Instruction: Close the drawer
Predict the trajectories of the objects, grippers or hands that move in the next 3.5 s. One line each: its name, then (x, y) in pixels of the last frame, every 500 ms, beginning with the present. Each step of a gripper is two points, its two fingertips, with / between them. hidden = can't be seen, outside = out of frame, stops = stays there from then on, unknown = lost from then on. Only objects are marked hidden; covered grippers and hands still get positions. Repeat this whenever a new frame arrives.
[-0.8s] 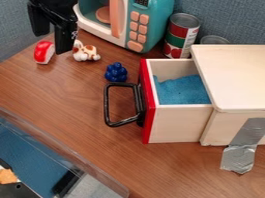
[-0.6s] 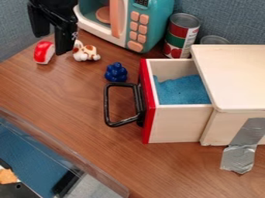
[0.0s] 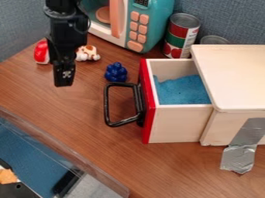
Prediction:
red-fronted wooden drawer: (186, 100) (186, 100) (186, 100) (196, 100) (212, 100) (228, 100) (238, 100) (238, 100)
black robot gripper: (63, 85)/(56, 63) (70, 106)/(70, 95) (82, 119)/(83, 111) (103, 125)/(104, 117) (123, 123)/(124, 115) (142, 119)/(141, 111) (136, 105)/(130, 94) (90, 76)/(76, 56)

